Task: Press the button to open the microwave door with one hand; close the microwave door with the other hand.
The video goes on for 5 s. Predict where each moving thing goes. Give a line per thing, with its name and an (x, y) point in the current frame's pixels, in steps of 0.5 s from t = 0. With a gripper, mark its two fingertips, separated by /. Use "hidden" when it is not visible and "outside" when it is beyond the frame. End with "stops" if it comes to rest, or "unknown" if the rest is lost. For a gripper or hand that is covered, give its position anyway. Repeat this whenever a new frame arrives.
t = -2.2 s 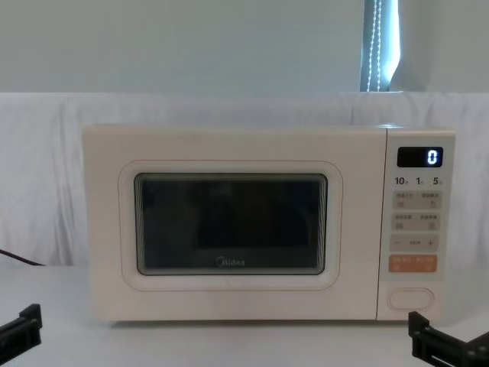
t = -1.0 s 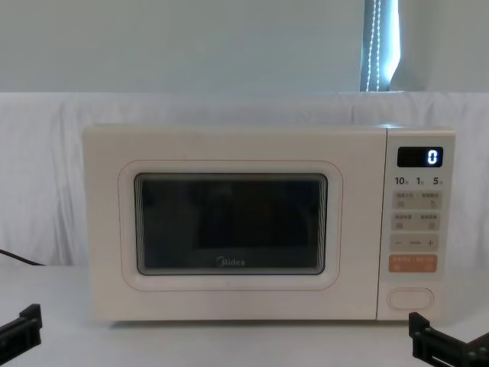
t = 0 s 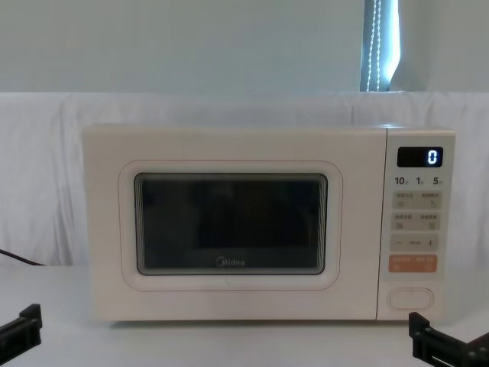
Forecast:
right gripper: (413, 323)/(487, 323) (419, 313)/(487, 313) (423, 304)/(487, 304) (428, 296)/(486, 296) (435, 291)/(473, 291) (443, 287)/(460, 287) (442, 285)/(448, 285) (431, 289)/(437, 289) (423, 296)/(428, 296) (418, 298)/(423, 298) (414, 298)/(419, 298)

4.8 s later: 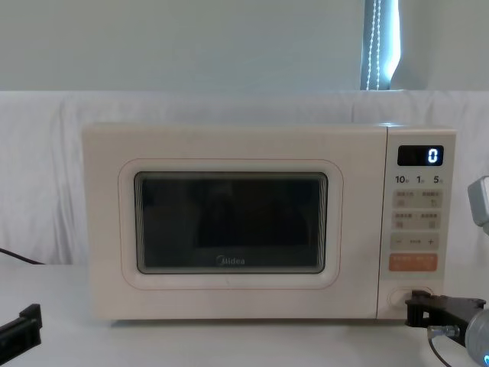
cream microwave door with window: (235, 223) (235, 223) (226, 233) (217, 244) (208, 254) (173, 254) stops
right gripper: (414, 298)/(419, 298) (413, 299)/(418, 299) (410, 298)/(415, 298) (407, 296)/(413, 296) (405, 295)/(410, 295) (418, 290)/(423, 290) (432, 301)/(438, 301) (448, 307)/(453, 307) (453, 316)/(459, 316) (455, 319)/(461, 319) (449, 318)/(466, 317)

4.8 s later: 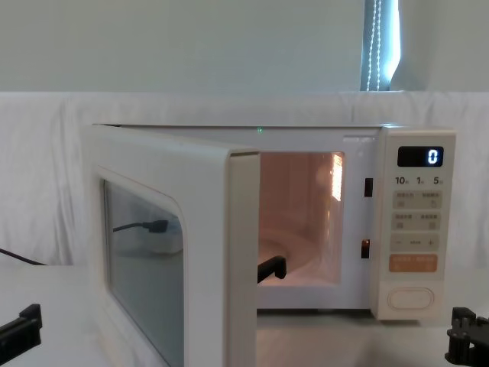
left gripper: (35, 316)/(0, 319) (35, 316)/(0, 319) (35, 316)/(0, 319) (35, 316)/(0, 319) (35, 316)/(0, 319) (35, 316)/(0, 319) (39, 311)/(0, 314) (70, 275)/(0, 278) (84, 224)/(1, 227) (67, 214)/(2, 215) (56, 209)/(29, 209)
right gripper: (455, 318)/(461, 318) (440, 317)/(474, 316) (425, 317)/(486, 316) (421, 317)/(487, 317) (431, 317)/(487, 316) (441, 313)/(487, 313) stops

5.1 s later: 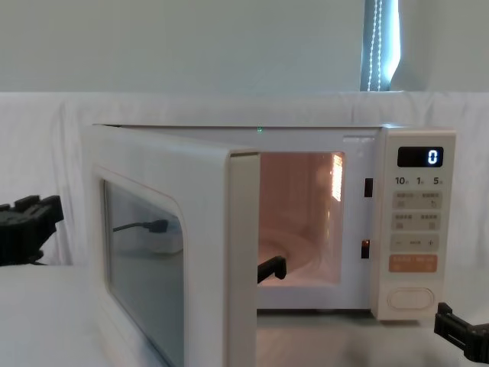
cream microwave door with window: (173, 254) (173, 254) (173, 254) (201, 252) (230, 250) (240, 243) (240, 233) (238, 227) (237, 225) stops
left gripper: (55, 207)/(35, 207) (76, 186)/(69, 186) (119, 175)/(113, 175) (165, 170)/(160, 170) (212, 165)/(206, 165) (250, 158)/(244, 158) (279, 156)/(274, 156) (287, 156)/(282, 156) stops

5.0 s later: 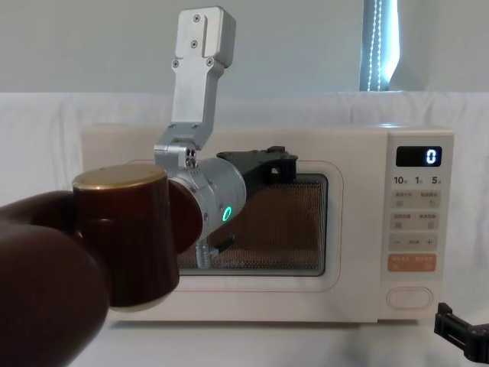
left gripper: (285, 154)/(280, 154) (283, 152)/(278, 152) (267, 161)/(262, 161) (251, 171)/(246, 171) (190, 209)/(185, 209) (134, 256)/(129, 256) (103, 277)/(97, 277) (89, 286)/(83, 286) (92, 286)/(80, 286) (104, 286)/(71, 286) (123, 284)/(56, 287)

